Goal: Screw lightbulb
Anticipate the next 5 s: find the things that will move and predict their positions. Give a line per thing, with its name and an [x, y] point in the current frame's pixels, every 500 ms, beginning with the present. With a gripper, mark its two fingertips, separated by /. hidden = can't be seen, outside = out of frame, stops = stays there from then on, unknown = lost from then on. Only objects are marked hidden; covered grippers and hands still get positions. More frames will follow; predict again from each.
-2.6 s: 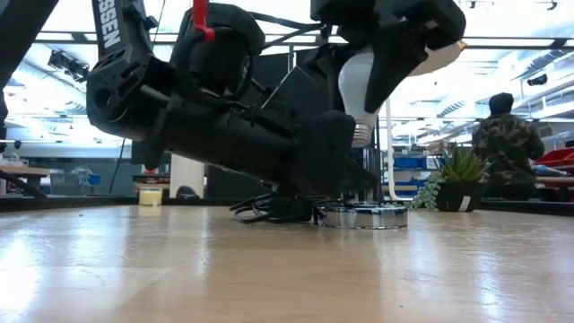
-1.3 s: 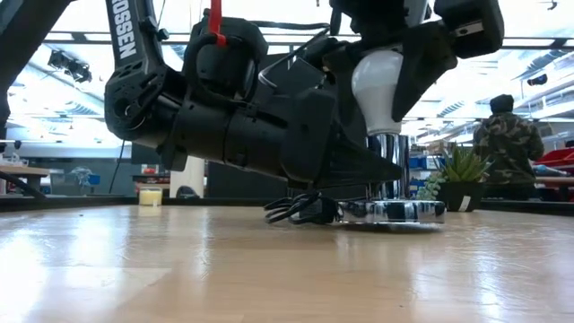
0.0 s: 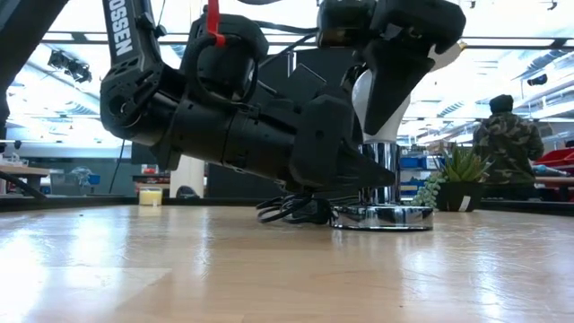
white lightbulb: [381, 108] [382, 109] [377, 109] [373, 103] [371, 101] [375, 111] stops
robot's left gripper: [377, 176]/[392, 172] [371, 175]/[388, 171] [370, 172]/[387, 169] [370, 172]/[387, 169] [371, 168]/[388, 163] [368, 184]/[385, 183] stops
robot's right gripper: [375, 141]/[361, 147] [358, 140]/[368, 147] [339, 135]/[366, 146] [329, 126]/[356, 142] [329, 115]/[356, 130] [334, 117]/[357, 129] [330, 115]/[352, 128] [327, 81]/[348, 102] [364, 51]/[354, 74] [398, 50]/[358, 69] [410, 71]/[346, 77]

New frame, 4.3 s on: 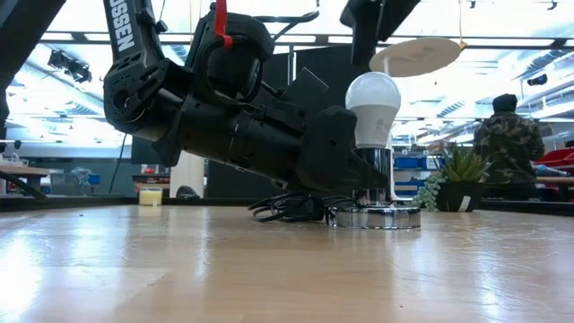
white lightbulb: [373, 111] [373, 111] [373, 111] [373, 111] [372, 111] [370, 111] [371, 110] [372, 111] [368, 112] [365, 113] [360, 115]
robot's right gripper: [381, 42]/[356, 64] [411, 61]/[351, 71] [403, 98]/[339, 104] [403, 130]/[342, 132] [393, 133]/[340, 136] [390, 130]/[350, 136] [384, 131]/[356, 139] [367, 141]/[359, 148] [342, 141]/[359, 149] [334, 141]/[362, 149] [329, 126]/[358, 140]

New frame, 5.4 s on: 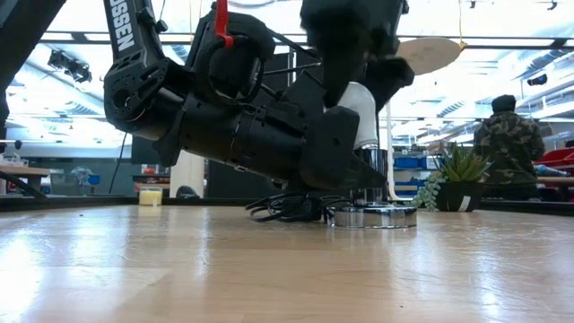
white lightbulb: [354, 118] [354, 118] [356, 118] [373, 110] [447, 135] [531, 182] hidden hidden hidden hidden hidden
robot's left gripper: [363, 185]/[381, 184] [362, 188]/[379, 188] [361, 183]/[386, 184] [357, 149]/[385, 145] [354, 142]/[383, 134] [339, 135]/[369, 130] [395, 91]/[428, 83] [411, 75]/[447, 59] [410, 76]/[445, 62] [403, 89]/[436, 80] [403, 91]/[435, 81]
robot's right gripper: [331, 107]/[361, 126] [354, 82]/[368, 94] [391, 60]/[379, 77] [409, 109]/[395, 121] [405, 102]/[386, 119] [398, 120]/[385, 131] [482, 129]/[456, 139] outside/[565, 131] outside outside outside

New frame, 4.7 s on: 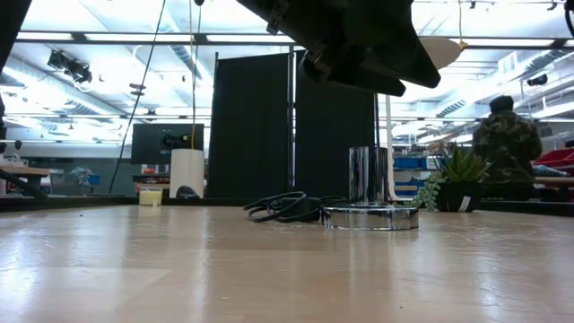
white lightbulb: hidden hidden hidden [555, 198] [550, 197] [535, 197] [522, 199] [520, 199] [504, 199] [491, 198] [493, 198]
robot's left gripper: [403, 90]/[435, 81] [402, 91]/[435, 82] [400, 96]/[432, 87] [399, 97]/[431, 88] [397, 101]/[429, 92] [393, 106]/[424, 98] [395, 104]/[427, 95] [400, 78]/[437, 64] [400, 105]/[448, 103] [401, 122]/[447, 116] [400, 124]/[446, 119]
robot's right gripper: outside outside outside outside outside outside/[566, 198] [571, 176]/[545, 201] [552, 156]/[502, 172] [562, 158]/[482, 147] [514, 164]/[452, 155] [490, 171]/[429, 168]

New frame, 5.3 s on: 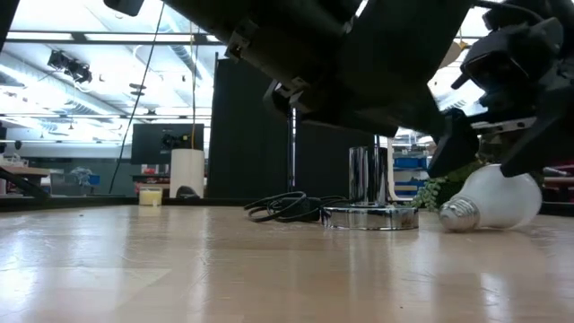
white lightbulb: [494, 198] [496, 198] [499, 198] [504, 198] [499, 198] [500, 196] [495, 185] [474, 149] [443, 90] [427, 69] [408, 84]
robot's left gripper: [396, 131]/[441, 128] [391, 138]/[435, 137] [391, 139]/[435, 136] [391, 140]/[435, 137] [391, 140]/[435, 137] [373, 143]/[416, 141] [329, 175]/[366, 180] [301, 158]/[335, 168] [325, 176]/[355, 179] [340, 185]/[363, 185] [351, 173]/[374, 173]
robot's right gripper: [499, 171]/[429, 173] [516, 177]/[445, 176] [519, 185]/[444, 183] [515, 220]/[441, 211] [500, 224]/[445, 217] [499, 215]/[446, 212] [500, 206]/[449, 206] [465, 153]/[423, 153] [425, 87]/[396, 95] [420, 89]/[396, 99] [411, 109]/[386, 117]

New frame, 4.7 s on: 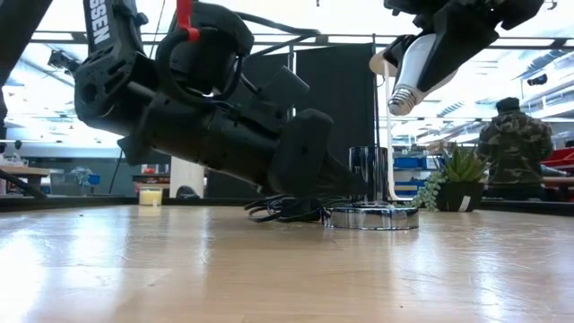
white lightbulb: [424, 71] [396, 93] [386, 88] [388, 75] [393, 95] [386, 114] [382, 111] stops
chrome lamp base with socket: [370, 194] [370, 194] [380, 193] [384, 190] [388, 189] [387, 191] [388, 192] [390, 193] [396, 194] stops
coiled black power cord: [286, 207] [286, 207] [295, 208] [300, 208] [303, 208] [302, 208] [303, 208] stops
robot's left gripper: [347, 186]/[368, 186] [351, 175]/[376, 174] [373, 183]/[393, 183] [379, 175]/[394, 176] [384, 177]/[399, 175] [384, 177]/[399, 175] [382, 179]/[398, 177] [392, 179]/[405, 179] stops
robot's right gripper: [419, 89]/[395, 100] [396, 113]/[373, 120] [383, 109]/[362, 116] [388, 92]/[369, 105] [398, 112]/[378, 124] [396, 139]/[372, 147] [388, 144]/[358, 146] [398, 142]/[353, 141] [392, 141]/[354, 143] [381, 140]/[366, 144] [377, 148]/[365, 151]

